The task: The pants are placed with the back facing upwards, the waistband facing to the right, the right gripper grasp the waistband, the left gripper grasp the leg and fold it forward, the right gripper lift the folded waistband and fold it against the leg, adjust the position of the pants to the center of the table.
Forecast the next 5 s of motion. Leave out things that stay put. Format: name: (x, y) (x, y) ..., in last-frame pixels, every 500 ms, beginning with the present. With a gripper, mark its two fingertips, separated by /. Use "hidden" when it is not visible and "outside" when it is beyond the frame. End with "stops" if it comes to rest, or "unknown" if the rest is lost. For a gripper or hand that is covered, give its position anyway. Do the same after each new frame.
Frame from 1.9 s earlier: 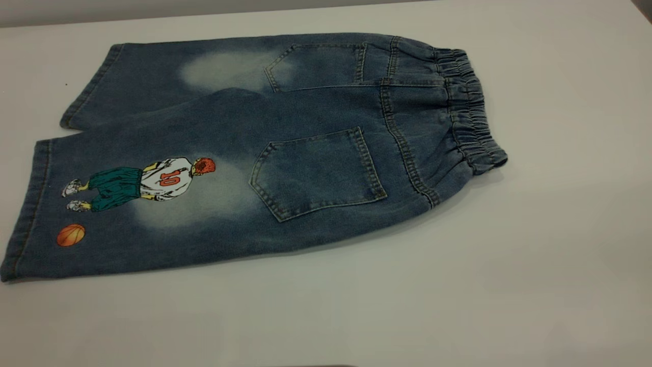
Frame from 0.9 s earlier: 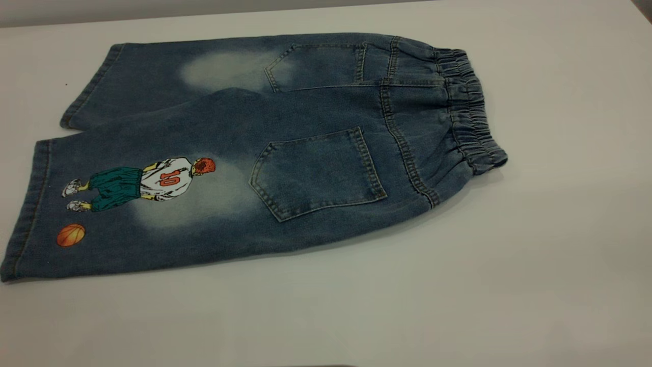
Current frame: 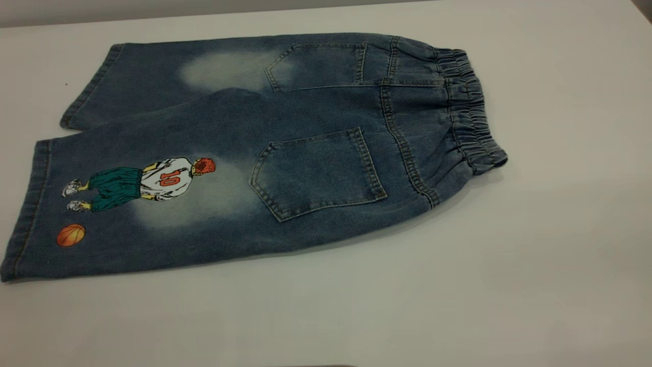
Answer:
robot's left gripper: outside outside outside outside outside outside outside outside outside/(33, 191) outside/(28, 225) outside
robot's right gripper: outside outside outside (531, 118)/(575, 147) (486, 132)/(521, 164) (468, 143)/(501, 172) (468, 138)/(492, 161) (472, 148)/(473, 150) (469, 146)/(470, 147) stops

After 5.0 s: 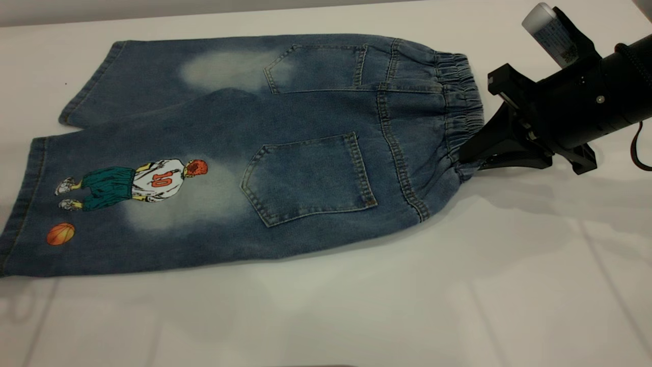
blue denim pants: (241, 155) (241, 155) (238, 156) (264, 106) (274, 83) (285, 81) (298, 74) (304, 71) stops
robot's left gripper: outside outside/(35, 251) (13, 248)/(18, 248) outside (35, 12)/(38, 12) (123, 6)/(126, 5) (133, 2)/(136, 2) outside outside outside/(255, 2) (259, 34)/(284, 41)
robot's right gripper: (466, 149)/(468, 151) (466, 149)/(467, 151) (465, 147)/(467, 149) (497, 44)/(498, 46) (510, 16)/(512, 17) (499, 18)/(501, 19) (517, 18)/(519, 19) outside outside (497, 34)/(528, 44) (480, 55)/(508, 64)

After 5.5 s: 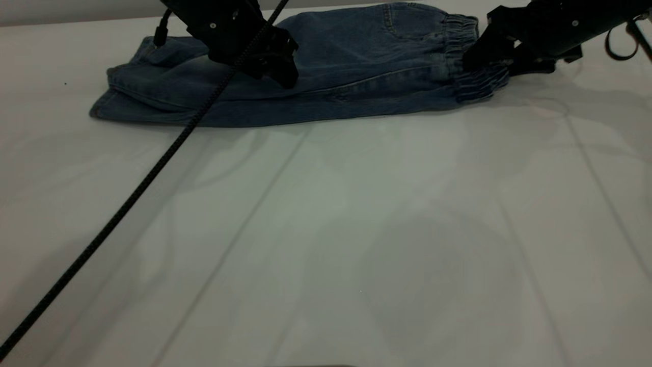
blue denim pants: (302, 70) (287, 71) (273, 71) (286, 76) (288, 81) (274, 83) (283, 86) (282, 85) (275, 85) (263, 90) (252, 95)
robot's left gripper: (273, 53)/(298, 59) (278, 65)/(303, 72) (287, 65)/(312, 71) (312, 48)/(337, 56) (175, 24)/(202, 29) (179, 73)/(204, 80) (241, 77)/(265, 85) (176, 9)/(203, 18) outside outside outside
robot's right gripper: (475, 63)/(492, 70) (458, 68)/(461, 69) outside outside outside outside outside outside outside outside/(233, 7) outside

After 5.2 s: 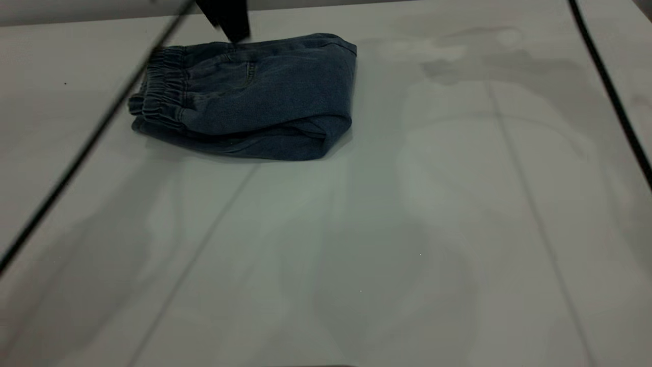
blue denim pants: (248, 97) (248, 98) (262, 99) stops
robot's left gripper: (248, 7)/(263, 21) (270, 85)/(275, 103) (284, 94)/(301, 106) (268, 9)/(289, 22) outside outside stops

